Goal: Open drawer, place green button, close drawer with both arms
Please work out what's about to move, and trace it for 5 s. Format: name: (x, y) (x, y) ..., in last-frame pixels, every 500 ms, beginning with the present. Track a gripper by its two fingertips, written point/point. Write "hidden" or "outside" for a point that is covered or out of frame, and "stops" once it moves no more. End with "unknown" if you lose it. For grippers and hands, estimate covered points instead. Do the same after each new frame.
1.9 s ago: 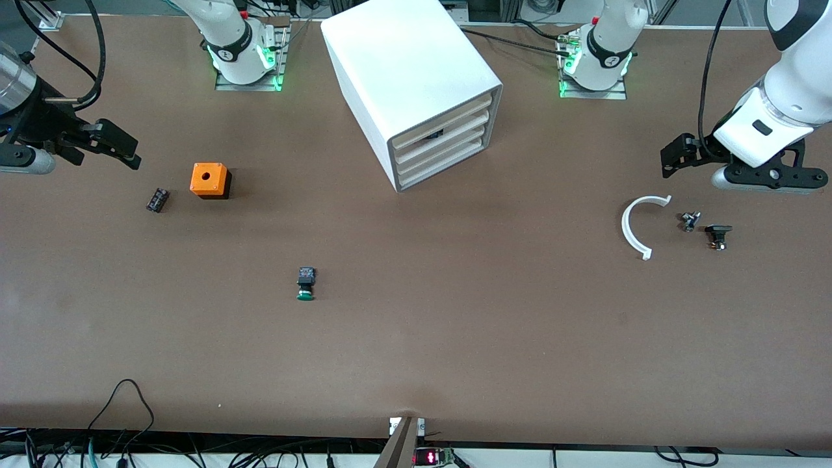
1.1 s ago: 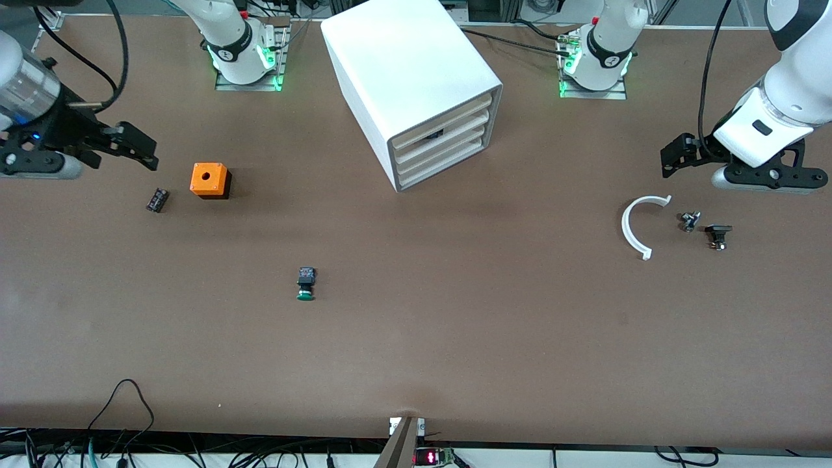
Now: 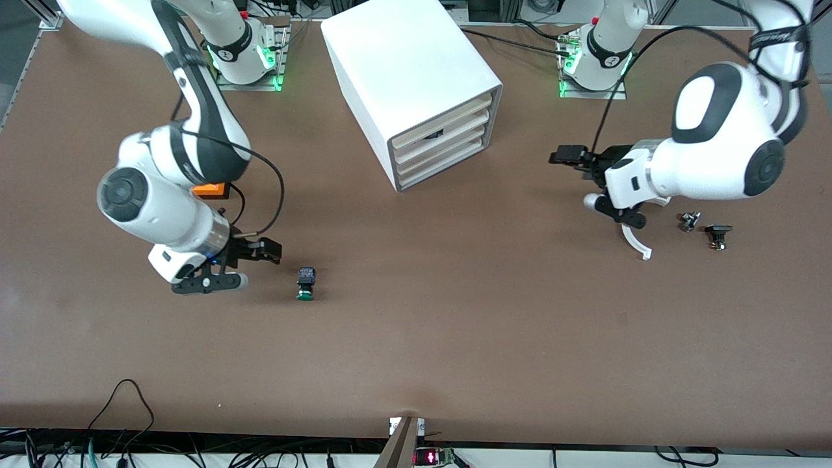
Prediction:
green push button: (306, 283) (306, 283) (306, 283) (306, 283) (304, 284) (291, 276) (297, 256) (321, 232) (354, 212) (401, 195) (443, 190)
white drawer: (420, 112) (420, 112) (420, 112) (420, 112) (420, 112) (420, 112) (420, 112) (421, 113) (432, 133) (449, 162) (457, 174)
robot's left gripper: (552, 159)/(582, 173) (505, 160)/(522, 179) (490, 162)/(497, 179) (468, 158)/(470, 169) (457, 147)/(458, 157) (455, 141)/(456, 149) (454, 139)/(455, 146) (453, 141)/(453, 144) (464, 162)/(464, 164) (486, 192)/(487, 194) (491, 201)/(492, 203)
robot's right gripper: (236, 264)/(275, 260) (277, 279)/(311, 274) (284, 279)/(317, 275) (297, 277)/(316, 276) (296, 276)/(311, 275) (285, 263)/(301, 265) (294, 238)/(310, 245) (328, 213)/(343, 224) (361, 196)/(374, 210) (412, 181)/(422, 197) (459, 178)/(468, 191)

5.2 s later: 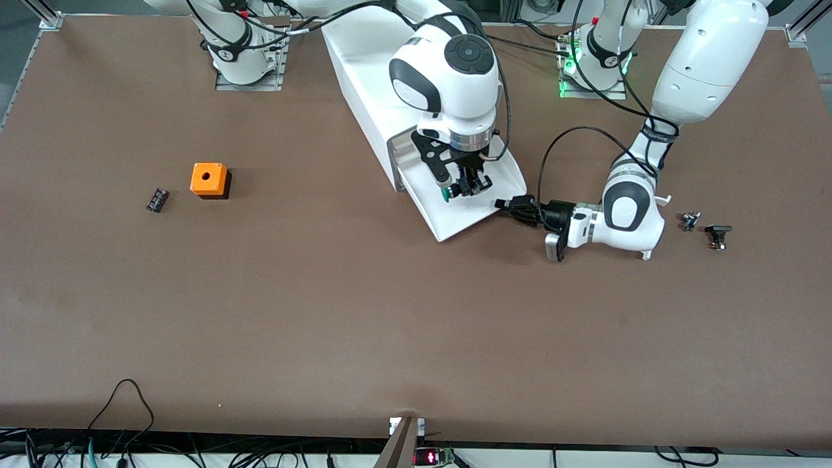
green push button: (456, 190) (469, 196) (471, 203) (472, 205) (472, 205) (472, 205) (472, 205) (472, 205) (471, 204) (460, 190) (446, 166)
white drawer: (459, 177) (459, 177) (459, 177) (459, 177) (459, 177) (459, 177) (459, 177) (459, 177) (458, 175) (447, 160) (433, 134)
robot's left gripper: (495, 204)/(497, 208) (524, 209)/(531, 222) (560, 207)/(579, 218) (588, 214)/(623, 224) (602, 227)/(646, 241) (592, 240)/(636, 239) (531, 255)/(566, 244) (486, 244)/(515, 232) (479, 234)/(508, 220) (462, 214)/(490, 199) (445, 187)/(476, 175)
robot's right gripper: (465, 180)/(473, 193) (476, 187)/(484, 200) (475, 194)/(484, 209) (464, 193)/(483, 220) (411, 231)/(442, 255) (338, 269)/(374, 287) (249, 287)/(290, 295) (167, 259)/(210, 261) (124, 207)/(169, 211) (93, 156)/(142, 160) (87, 125)/(140, 128)

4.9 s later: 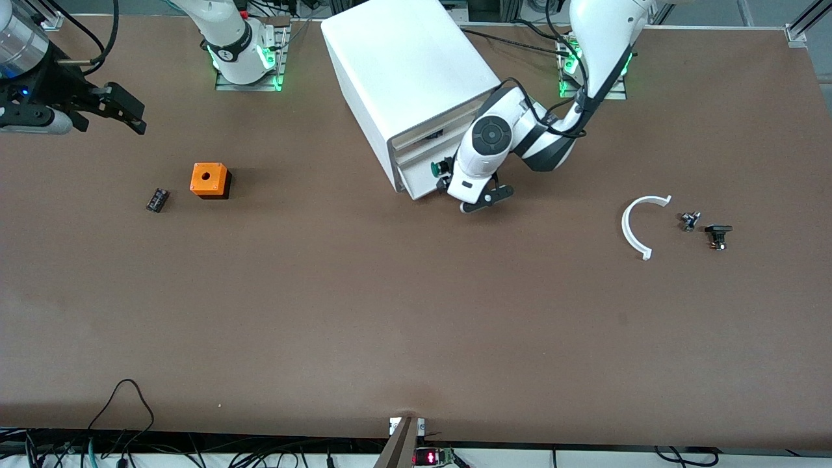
white drawer: (434, 137) (422, 115) stops
robot's left gripper: (447, 189)/(477, 177) (437, 173)/(467, 162) (433, 165)/(463, 154) (433, 164)/(463, 154) (441, 175)/(474, 164) (490, 197)/(530, 194) (555, 208)/(601, 212) (623, 199)/(674, 207) (655, 179)/(705, 182) (662, 174)/(714, 178) (663, 172)/(714, 176)
robot's right gripper: (88, 127)/(141, 130) (83, 122)/(137, 123) (86, 123)/(141, 123) (90, 128)/(143, 127) (85, 130)/(140, 129) (77, 136)/(133, 135) (75, 135)/(131, 135) stops

